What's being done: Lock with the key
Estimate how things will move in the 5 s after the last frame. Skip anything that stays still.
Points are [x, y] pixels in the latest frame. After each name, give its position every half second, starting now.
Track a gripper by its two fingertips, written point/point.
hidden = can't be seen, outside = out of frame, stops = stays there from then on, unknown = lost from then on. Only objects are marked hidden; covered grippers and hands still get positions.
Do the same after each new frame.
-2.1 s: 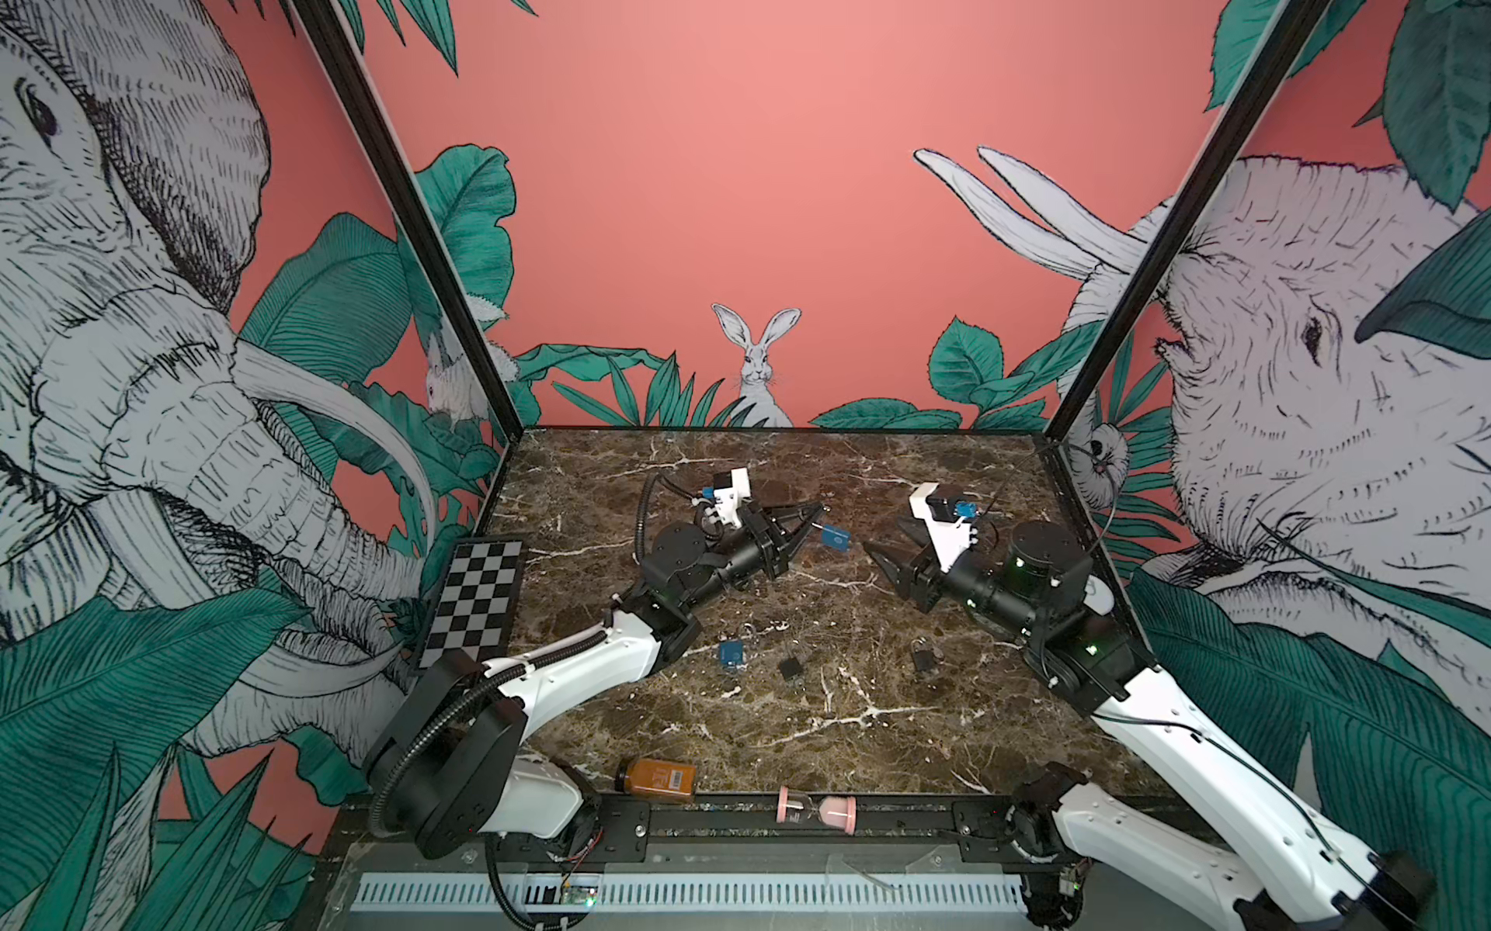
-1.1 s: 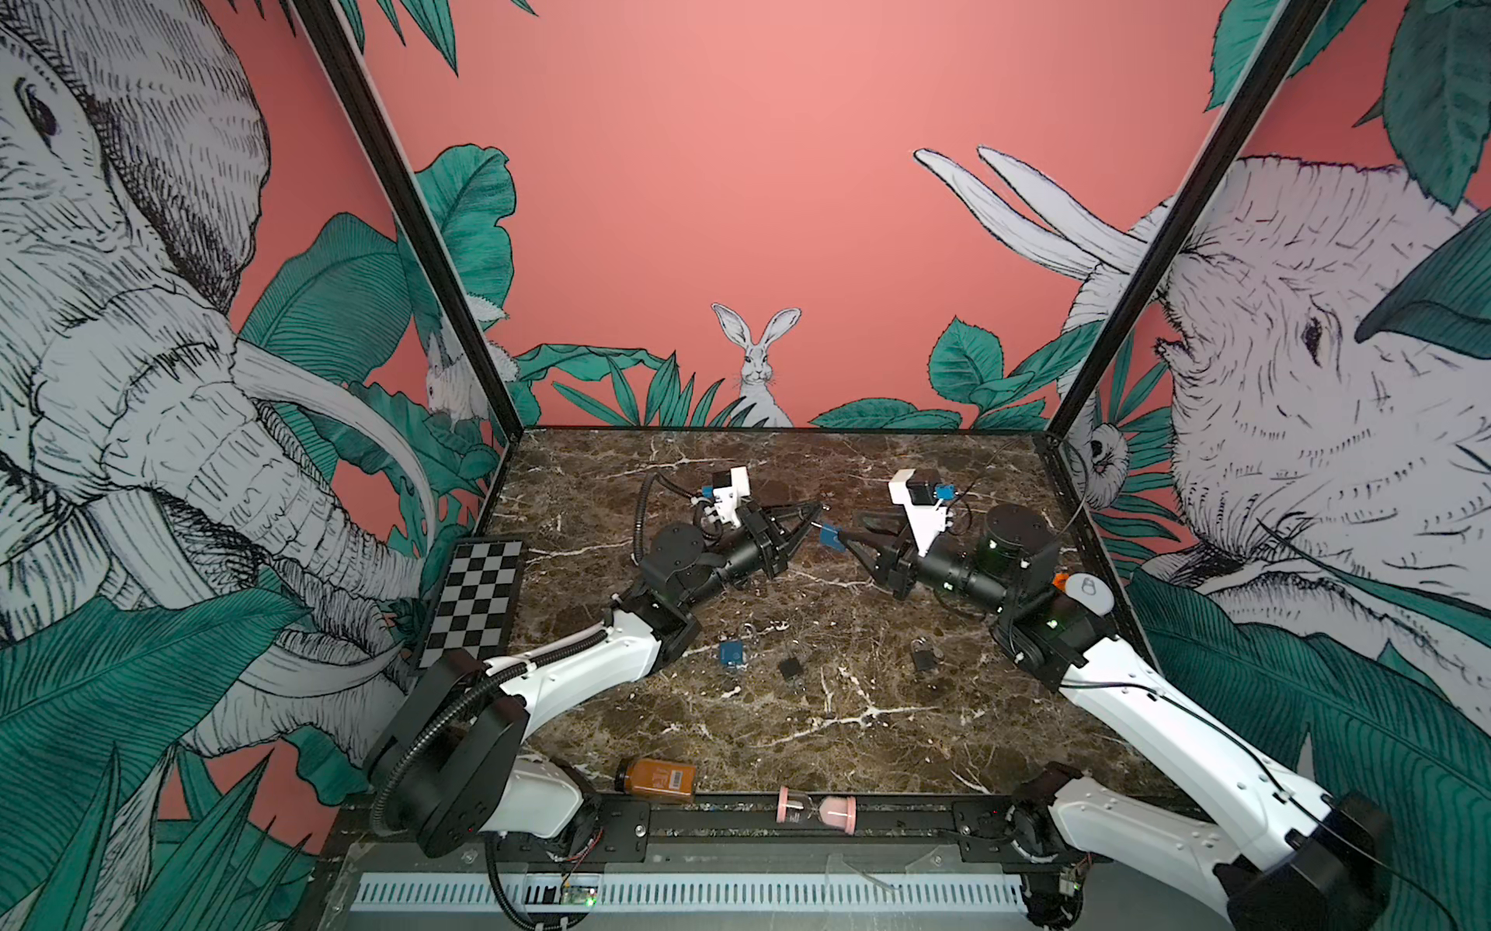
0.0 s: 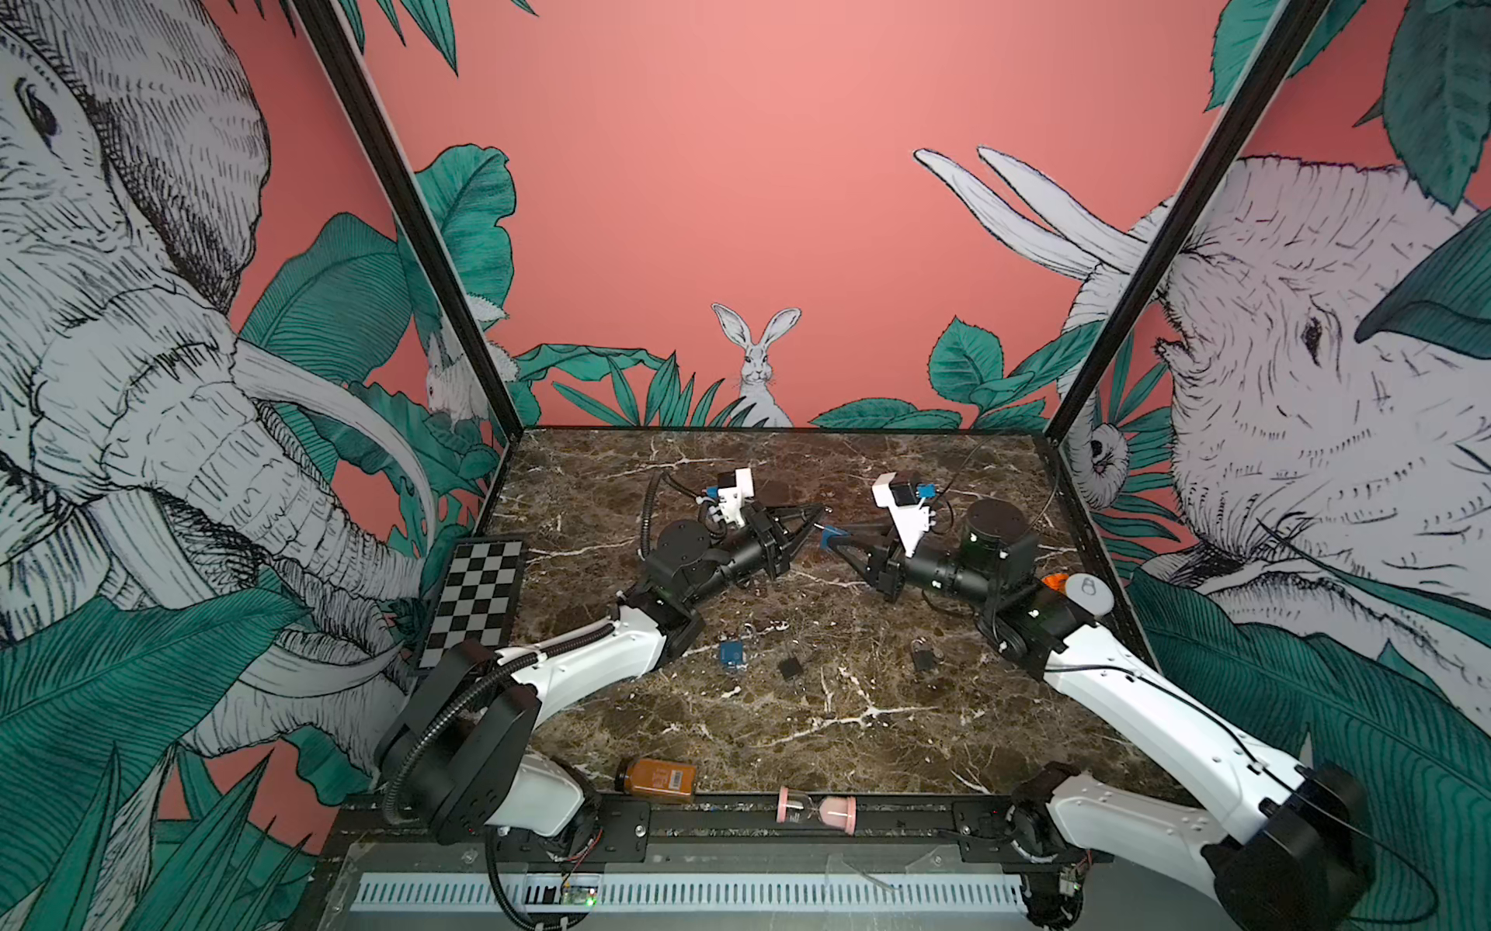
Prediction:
blue padlock: [829, 535] [830, 536] [832, 538] [845, 546] [853, 561] [831, 569] [823, 562] [819, 554] stops
robot's left gripper: [822, 507]/[822, 506] [822, 507]/[822, 506] [823, 509]/[823, 507] [746, 493]/[769, 474] [730, 506]/[764, 521] [770, 524]/[789, 546] [787, 523]/[797, 542] [791, 533]/[796, 545] stops
robot's right gripper: [828, 543]/[833, 534] [827, 545]/[833, 535] [828, 546]/[831, 543] [839, 560]/[842, 558] [858, 568]/[860, 566] [829, 581]/[830, 581] [827, 570]/[828, 569] [821, 560]/[821, 559] stops

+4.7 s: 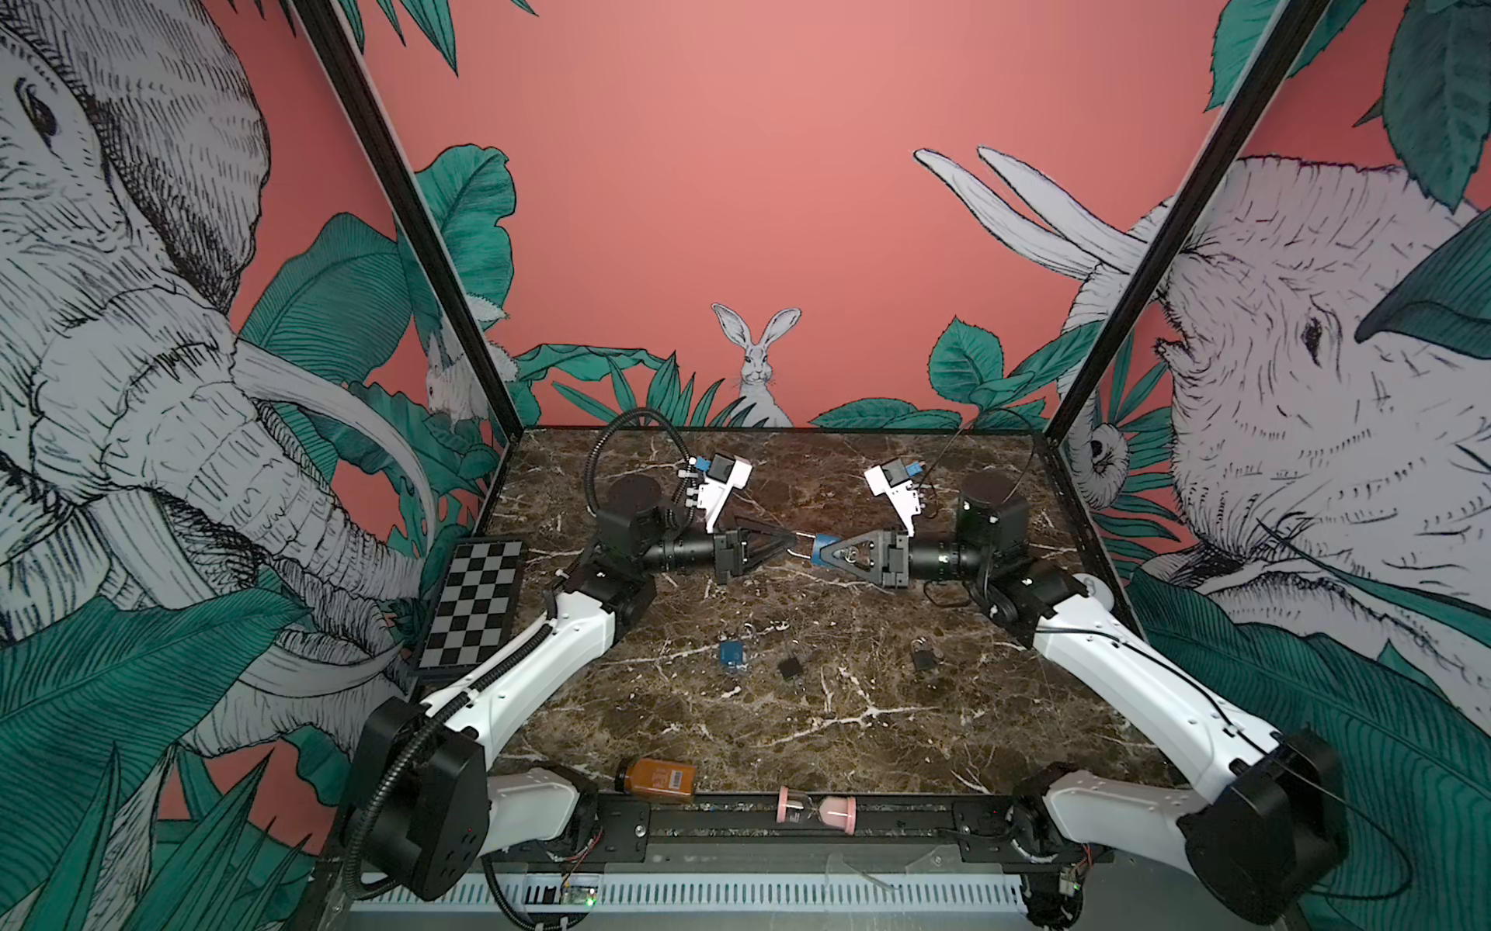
robot's left gripper: [793, 537]/[794, 541] [796, 541]/[796, 542] [809, 542]/[810, 543] [816, 539]/[817, 539] [819, 539]/[822, 543] [826, 544]/[827, 545] [825, 540]/[825, 540] [824, 538]/[825, 539] [832, 543]/[835, 548] stops

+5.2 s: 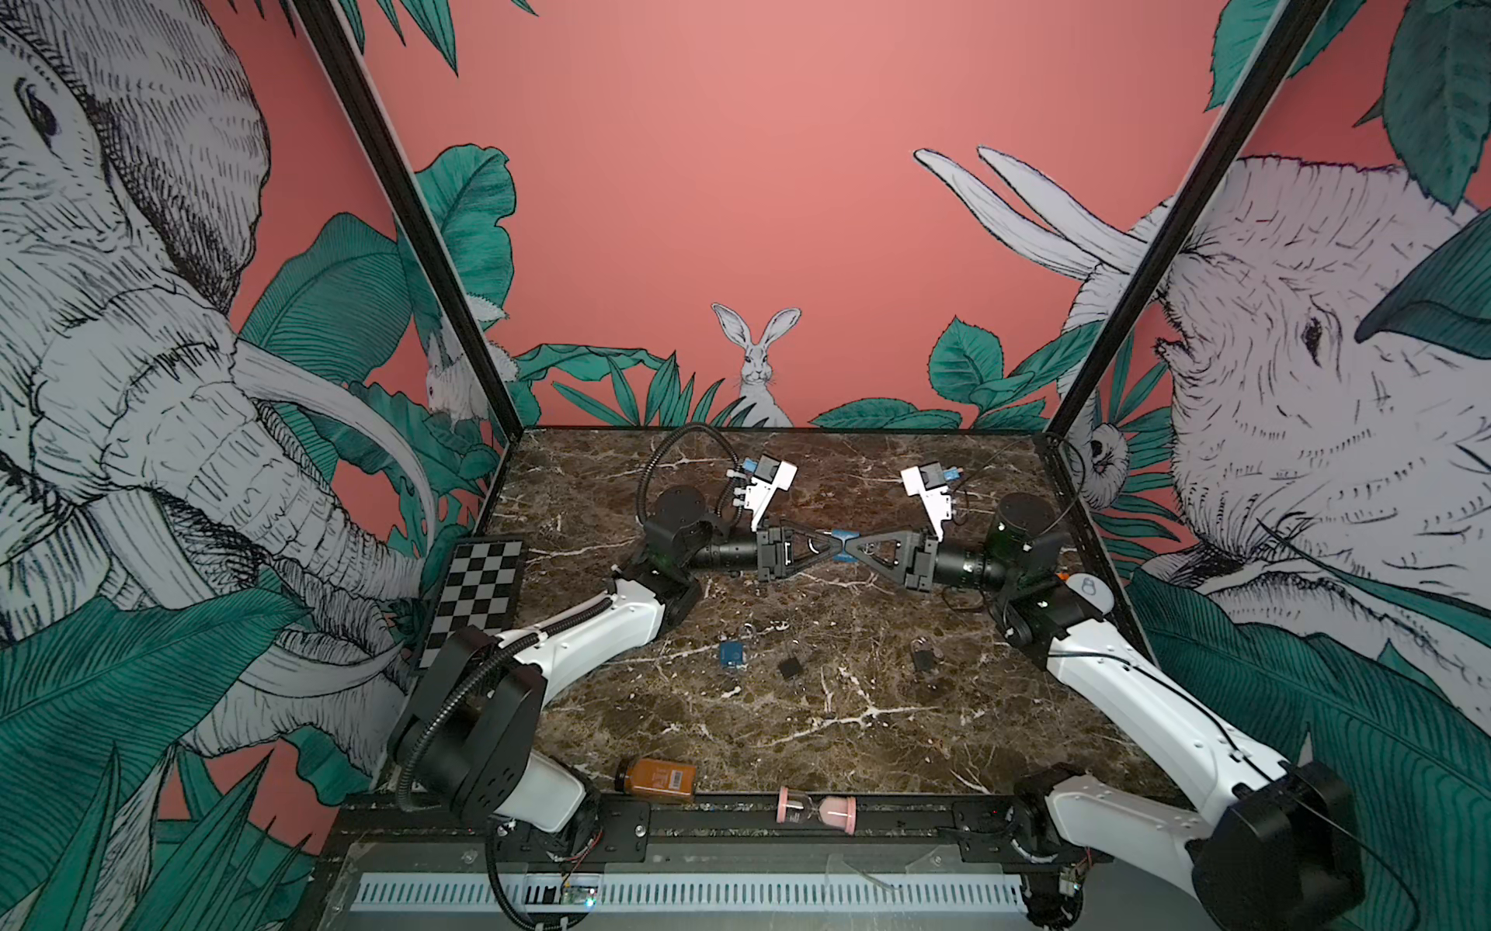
blue padlock: [839, 545] [841, 545] [842, 545] [845, 547] [848, 549] [848, 549] [848, 549] [843, 552] [824, 550] [802, 548] [801, 558]
robot's left gripper: [840, 545]/[841, 548] [843, 544]/[844, 546] [843, 548]/[843, 550] [845, 551]/[845, 553] [844, 546]/[844, 548] [844, 546]/[845, 548] [845, 546]/[845, 548] [837, 546]/[837, 548] [823, 546]/[824, 548] [801, 549]/[804, 550] [778, 555]/[783, 556]
robot's right gripper: [846, 547]/[846, 546] [846, 545]/[846, 544] [845, 549]/[845, 548] [869, 545]/[870, 541] [870, 549]/[870, 547] [869, 549]/[869, 547] [867, 550]/[867, 550] [867, 554]/[867, 554] [879, 548]/[879, 548] [899, 543]/[899, 543] [938, 595]/[938, 595]

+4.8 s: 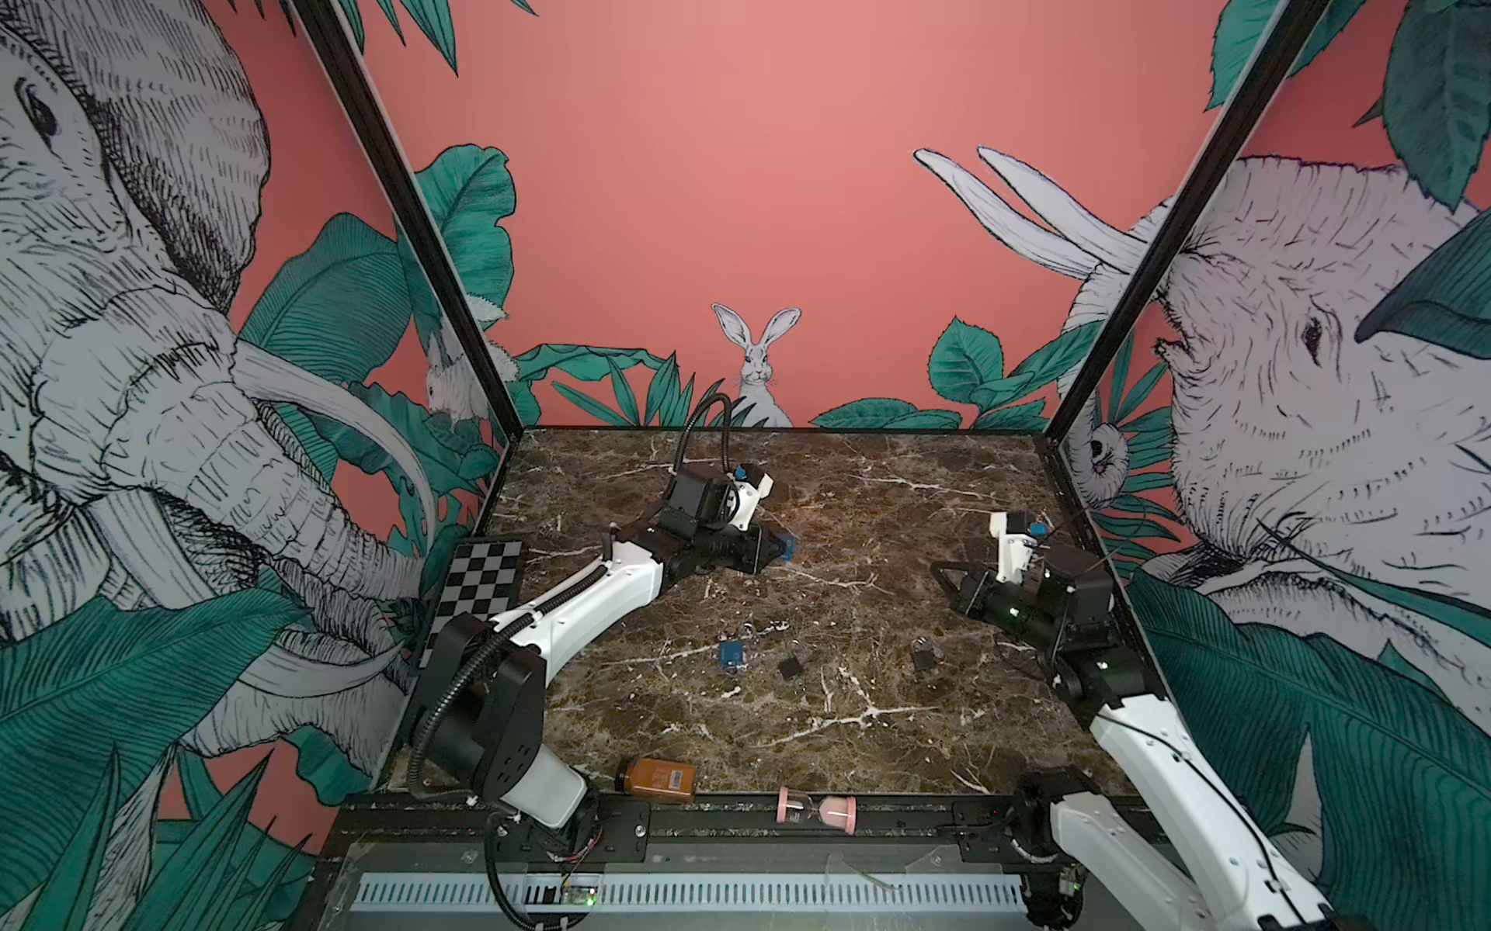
blue padlock: [783, 545] [829, 577] [837, 606] [845, 635] [853, 663] [855, 659] [855, 657] [855, 656] [855, 656] hidden hidden
robot's left gripper: [780, 547]/[785, 548] [825, 576]/[829, 579] [853, 646]/[855, 649] [858, 660]/[861, 662] [854, 660]/[857, 662] [852, 650]/[859, 656] [854, 640]/[864, 650] [834, 605]/[850, 623] [772, 530]/[810, 558] [724, 599]/[769, 605] [713, 611]/[754, 608]
robot's right gripper: [931, 565]/[931, 565] [914, 626]/[914, 626] [904, 637]/[904, 637] [895, 636]/[895, 636] [893, 645]/[893, 645] [880, 646]/[880, 646] [878, 641]/[882, 643] [888, 636]/[895, 639] [836, 591]/[879, 591] [798, 629]/[844, 615] [790, 639]/[840, 625]

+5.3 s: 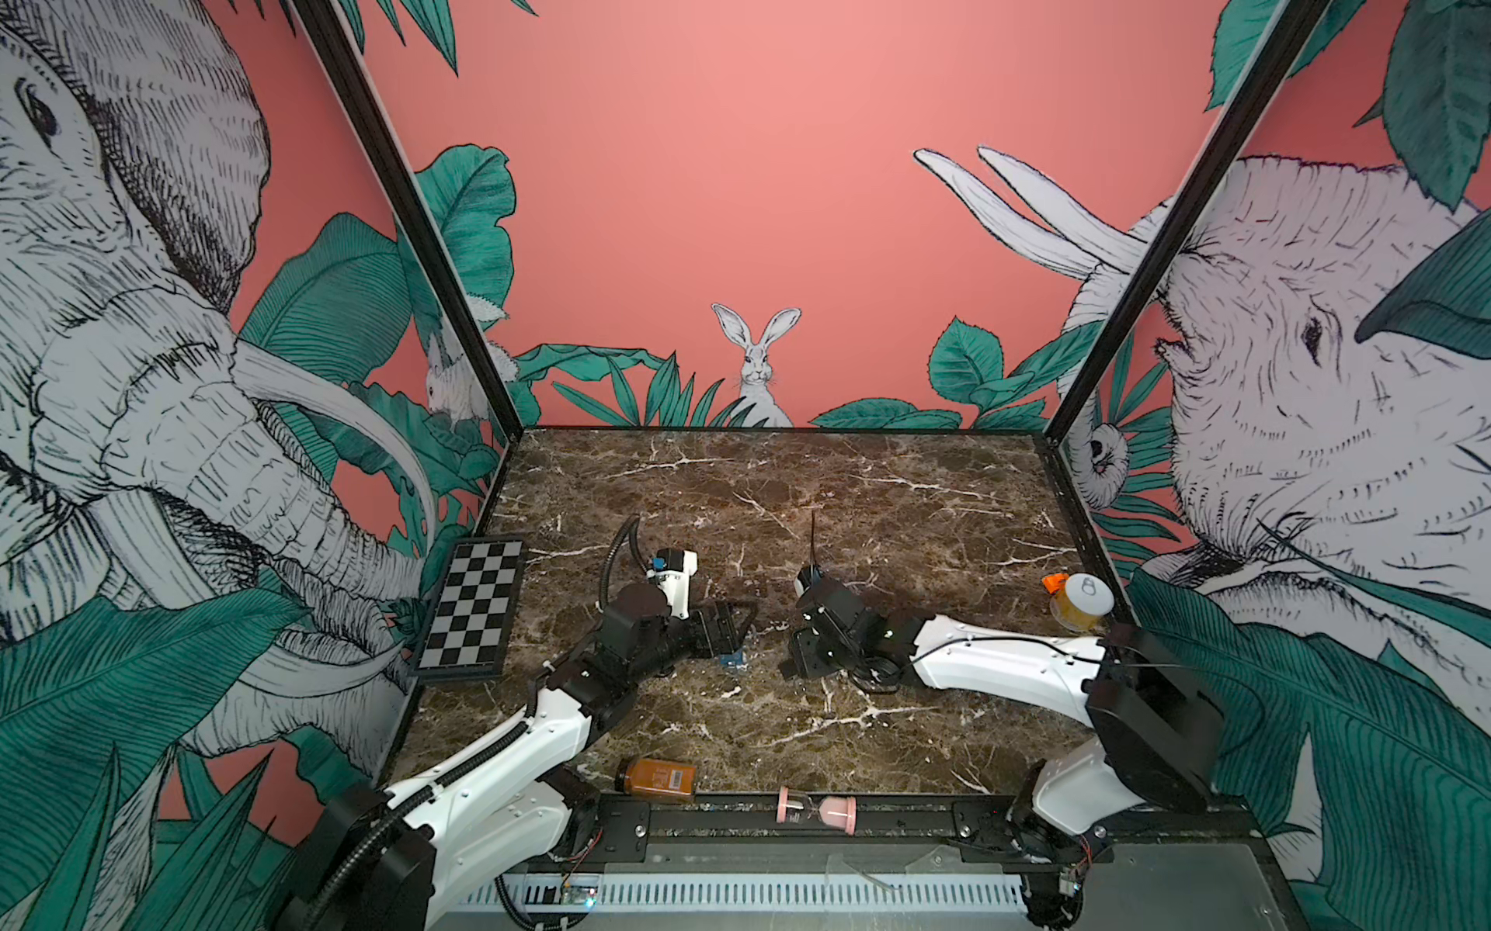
robot's left gripper: [717, 611]/[756, 607] [720, 611]/[758, 607] [720, 611]/[758, 606] [720, 609]/[757, 605] [720, 610]/[756, 606] [718, 616]/[753, 611] [748, 612]/[775, 606] [783, 613]/[798, 610] [797, 617]/[803, 615] [802, 614]/[803, 614] [797, 604]/[798, 604]
robot's right gripper: [789, 648]/[819, 639] [775, 668]/[800, 660] [775, 674]/[798, 665] [779, 675]/[798, 666] [781, 672]/[796, 665] [792, 665]/[805, 657] [784, 656]/[795, 645] [781, 653]/[791, 642] [782, 649]/[793, 638] [784, 645]/[795, 634] [782, 631]/[814, 607]

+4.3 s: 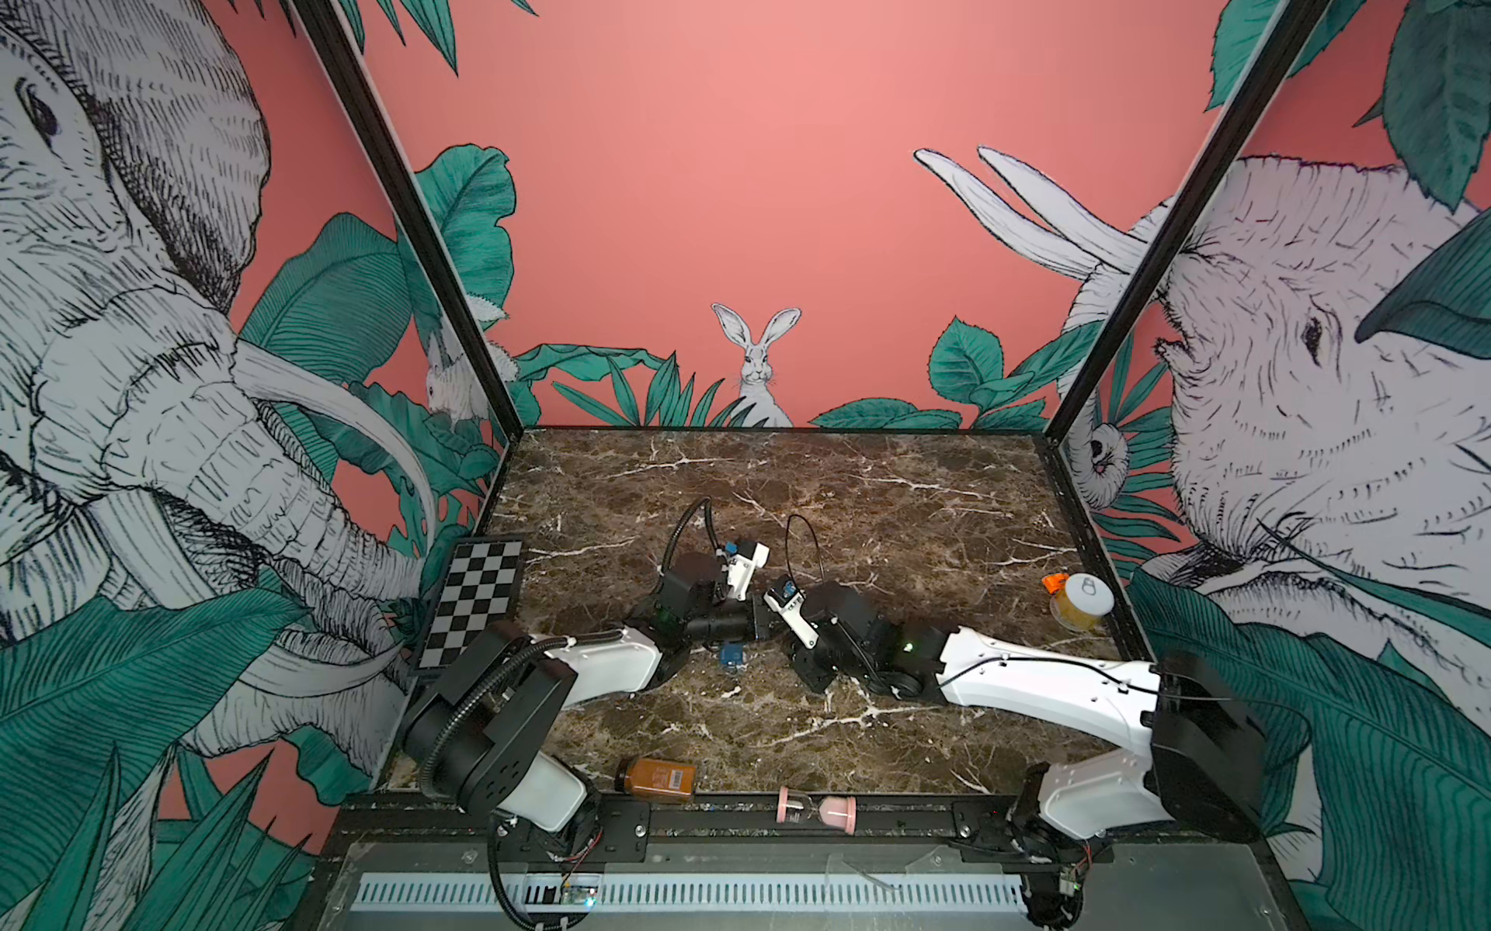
black padlock: hidden hidden hidden [789, 545] [793, 535] [794, 531] [794, 531] [804, 525] [827, 523] [858, 549] [840, 559]
robot's left gripper: [802, 615]/[803, 615] [801, 610]/[802, 609] [790, 566]/[791, 566] [782, 507]/[782, 506] [787, 502]/[787, 501] [791, 503]/[790, 503] [792, 505]/[791, 504] [791, 504]/[790, 503] [746, 504]/[771, 489] [732, 512]/[774, 522] [772, 538]/[796, 556]
robot's right gripper: [783, 647]/[794, 636] [781, 640]/[801, 622] [812, 598]/[844, 581] [825, 555]/[845, 535] [805, 557]/[821, 531] [797, 548]/[808, 530] [794, 538]/[800, 529] [791, 535]/[794, 532] [831, 518]/[833, 516] [855, 555]/[857, 556] [836, 564]/[836, 566]

